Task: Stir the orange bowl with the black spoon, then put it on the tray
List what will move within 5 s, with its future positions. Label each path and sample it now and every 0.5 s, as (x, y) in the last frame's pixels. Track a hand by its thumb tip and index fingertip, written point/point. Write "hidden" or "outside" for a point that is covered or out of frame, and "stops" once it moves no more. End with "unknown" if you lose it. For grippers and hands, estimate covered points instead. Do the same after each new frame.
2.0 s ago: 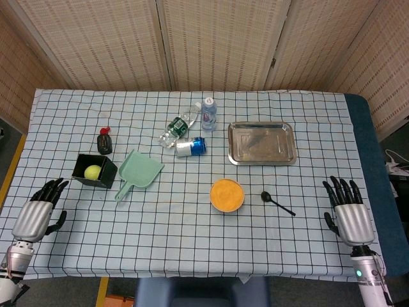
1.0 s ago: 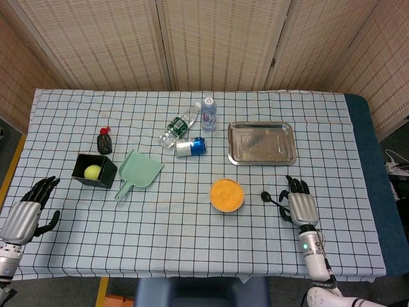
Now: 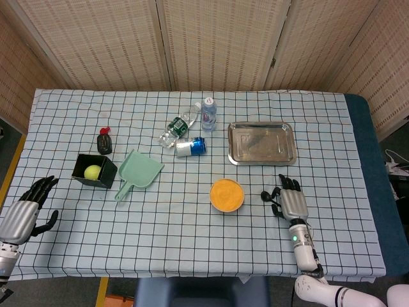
black spoon: (277, 203) (275, 204) (275, 204) (275, 203) (269, 197) (252, 190) (237, 190) (234, 189) stops
right robot hand: (273, 205)/(272, 198) (272, 205)/(271, 201) (272, 205)/(271, 202) (271, 204)/(271, 201) (265, 197)/(264, 194) (248, 191)/(247, 188) (236, 193)/(234, 186) (237, 191)/(234, 182) (244, 186)/(241, 180) (246, 178)/(241, 172) (246, 174)/(242, 166)

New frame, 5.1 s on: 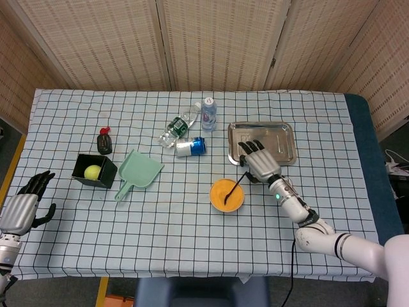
black spoon: (235, 188) (235, 188) (235, 189) (235, 189) (232, 186) (237, 185) (239, 181) (236, 183) (237, 186) (236, 184) (232, 182)
right robot hand: (246, 173)/(242, 166) (249, 175)/(245, 169) (248, 176)/(246, 173) (248, 178)/(246, 175) (247, 180)/(246, 177) (252, 177)/(250, 174) (256, 173)/(253, 170) (252, 175)/(249, 172) (253, 178)/(251, 176) (253, 176)/(250, 174) (247, 174)/(245, 171)

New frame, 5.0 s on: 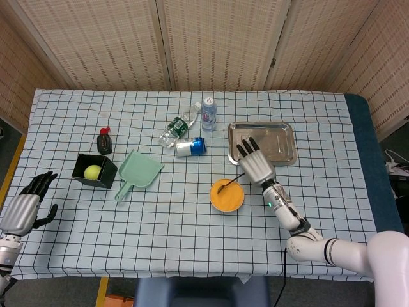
black spoon: (232, 182) (233, 186) (238, 185) (244, 193) (240, 192) (237, 188) (237, 185) (241, 191) (239, 193) (236, 189) (235, 183)
right robot hand: (247, 174)/(245, 171) (250, 180)/(247, 177) (255, 178)/(252, 175) (261, 184)/(258, 181) (255, 184)/(252, 180) (251, 180)/(248, 178) (253, 177)/(250, 174) (257, 183)/(254, 181) (253, 185)/(250, 181) (249, 180)/(247, 178) (252, 176)/(249, 173)

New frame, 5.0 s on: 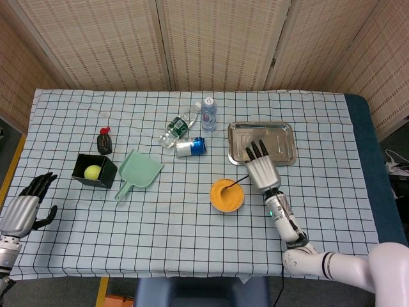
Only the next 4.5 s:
black spoon: (235, 183) (235, 181) (234, 185) (238, 190) (236, 184) (238, 182) (253, 158) (256, 150) (253, 153) (252, 154)
right robot hand: (252, 176)/(249, 173) (251, 173)/(249, 171) (249, 180)/(247, 177) (254, 185)/(252, 182) (253, 176)/(251, 173) (257, 175)/(254, 172) (271, 156)/(269, 153) (274, 151)/(273, 147) (272, 152)/(271, 126) (269, 154)/(265, 125)

